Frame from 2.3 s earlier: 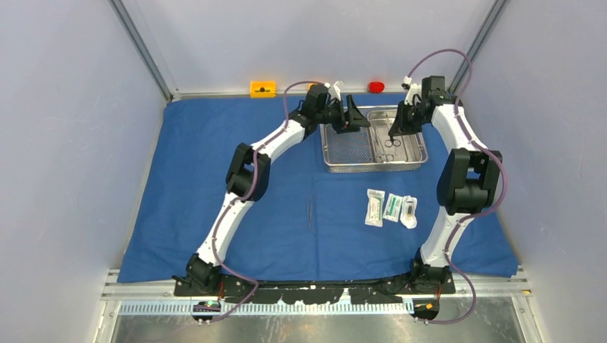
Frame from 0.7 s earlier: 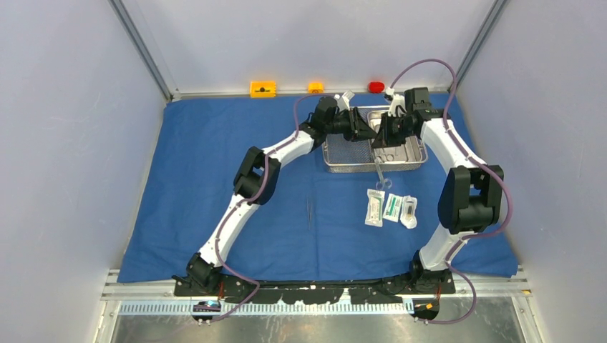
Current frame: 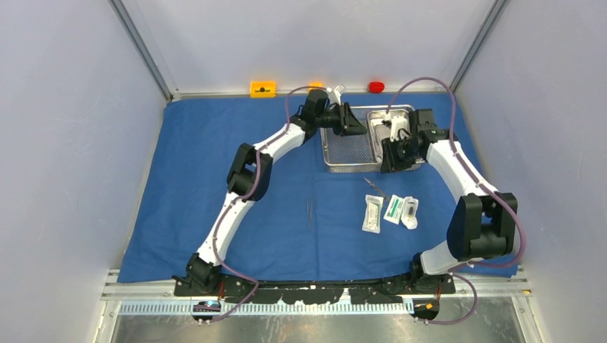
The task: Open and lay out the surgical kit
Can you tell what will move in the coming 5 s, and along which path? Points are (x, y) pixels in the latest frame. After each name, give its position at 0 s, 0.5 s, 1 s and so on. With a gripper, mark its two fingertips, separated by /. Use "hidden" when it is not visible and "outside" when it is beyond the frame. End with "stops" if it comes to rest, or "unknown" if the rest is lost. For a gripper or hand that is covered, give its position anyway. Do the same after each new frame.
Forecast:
steel scissors: (378, 190) (378, 190) (378, 190) (378, 190) (379, 188) (381, 184) (377, 180) (358, 168) (340, 170) (331, 172) (332, 174)
robot's left gripper: (365, 132)/(367, 131) (362, 115)/(365, 115) (358, 123)/(361, 122) (355, 122)/(358, 121) (353, 124)/(356, 123) (350, 120)/(353, 119) (341, 120)/(344, 120) (324, 130)/(327, 131) (311, 128)/(308, 140) (312, 124)/(304, 141) (318, 87)/(309, 102)
robot's right gripper: (381, 171)/(386, 170) (375, 187)/(384, 183) (373, 190)/(380, 185) (373, 187)/(377, 185) (374, 186)/(376, 185) (373, 179)/(375, 177) (369, 175)/(370, 174) (351, 159)/(352, 159) (330, 157)/(331, 156) (324, 166)/(324, 165) (326, 168)/(327, 168)

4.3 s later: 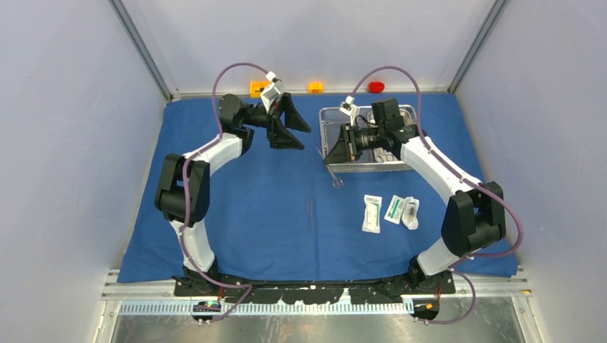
steel scissors: (331, 171) (332, 174) (333, 176) (334, 177) (333, 178) (333, 179) (333, 179) (333, 178) (325, 181) (319, 179) (317, 171)
robot's left gripper: (311, 131)/(304, 146) (314, 106)/(306, 122) (321, 78)/(313, 84) (301, 75)/(308, 90) (316, 135)/(308, 163) (323, 155)/(312, 172) (323, 159)/(317, 168) (318, 165)/(318, 166) (310, 172)/(309, 172) (295, 172)/(295, 173) (299, 176)/(299, 177)
robot's right gripper: (325, 161)/(326, 161) (325, 167)/(326, 167) (327, 168)/(327, 168) (327, 167)/(328, 167) (325, 169)/(326, 168) (324, 170)/(325, 170) (324, 171)/(324, 171) (324, 171)/(325, 171) (325, 171)/(330, 168) (338, 173)/(345, 166) (338, 173)/(344, 163)

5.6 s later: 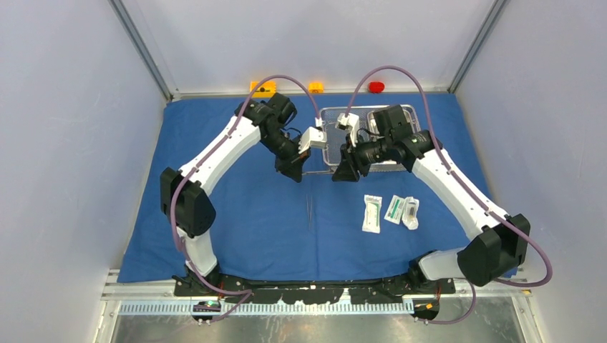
steel scissors: (319, 172) (320, 170) (324, 147) (328, 128) (329, 127) (329, 128) (328, 129) (326, 128) (326, 128) (320, 137) (298, 155)
robot's left gripper: (301, 180)/(301, 180) (301, 180)/(301, 181) (273, 126)/(283, 132) (281, 120)/(285, 107) (310, 127)/(313, 113) (320, 129)/(322, 118) (323, 125)/(324, 115) (323, 125)/(324, 119) (324, 124)/(324, 121) (320, 126)/(321, 123) (299, 154)/(300, 153)
robot's right gripper: (333, 178)/(336, 172) (332, 175)/(332, 175) (333, 156)/(333, 156) (334, 126)/(334, 126) (331, 130)/(331, 130) (331, 132)/(331, 132) (330, 133)/(330, 133) (328, 134)/(328, 134) (327, 132)/(327, 132) (317, 144)/(327, 139) (342, 135)/(355, 130)

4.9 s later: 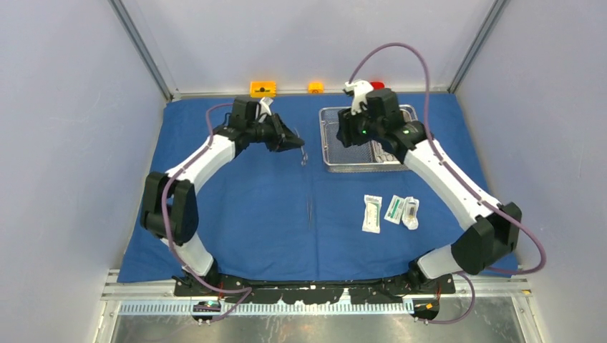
steel scissors: (302, 150) (269, 200) (252, 210) stops
robot's left gripper: (302, 145)/(304, 144) (270, 195)/(272, 195) (253, 203)/(255, 203) (249, 205)/(251, 205) (249, 205)/(252, 205) (245, 206)/(247, 206) (245, 207)/(247, 206) (246, 207)/(249, 207) (246, 207)/(250, 207) (244, 206)/(253, 205) (237, 166)/(260, 168)
robot's right gripper: (338, 137)/(350, 131) (358, 147)/(370, 142) (358, 154)/(371, 149) (357, 156)/(369, 151) (364, 153)/(377, 148) (364, 156)/(376, 151) (362, 158)/(375, 153) (362, 158)/(374, 153) (362, 158)/(374, 153) (362, 158)/(375, 153) (373, 148)/(389, 144)

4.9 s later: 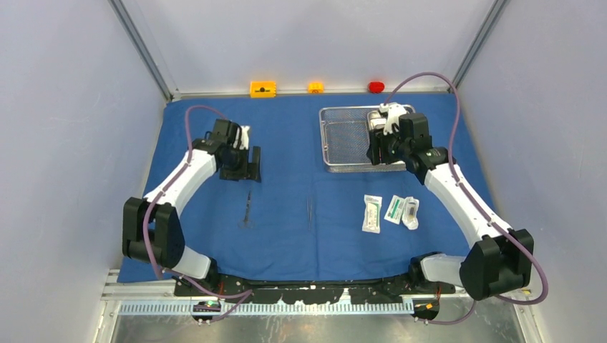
robot's left gripper: (239, 179)/(260, 180) (234, 155)/(258, 157) (239, 148)/(262, 152) (242, 148)/(264, 152) (243, 148)/(264, 152) (243, 149)/(264, 153) (243, 149)/(265, 153) (245, 150)/(266, 154) (249, 148)/(269, 152) (255, 150)/(274, 154) (257, 149)/(276, 152)
robot's right gripper: (369, 154)/(383, 150) (386, 133)/(401, 132) (378, 128)/(389, 127) (377, 130)/(384, 129) (375, 131)/(382, 130) (377, 131)/(380, 131) (380, 131)/(381, 131) (385, 132)/(386, 132) (385, 128)/(386, 127) (386, 122)/(387, 122) (384, 127)/(385, 127)

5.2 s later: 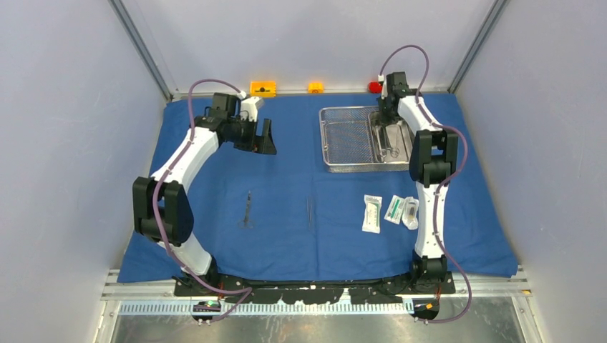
steel ring-handled forceps: (387, 142) (387, 141) (387, 140) (387, 140) (387, 139) (378, 138) (365, 137) (353, 136) (344, 139) hidden hidden
robot's left gripper: (258, 148)/(276, 152) (258, 148)/(277, 151) (258, 148)/(277, 151) (258, 148)/(277, 151) (260, 145)/(278, 148) (268, 141)/(285, 145) (293, 127)/(310, 130) (317, 119)/(333, 120) (324, 128)/(342, 133) (332, 131)/(348, 145) (328, 136)/(339, 148)
robot's right gripper: (384, 125)/(385, 125) (383, 123)/(385, 123) (381, 123)/(386, 122) (383, 122)/(384, 122) (384, 120)/(384, 120) (390, 102)/(390, 102) (390, 100)/(390, 100) (364, 100)/(365, 100) (354, 109)/(355, 110) (352, 118)/(353, 119) (350, 121)/(351, 121)

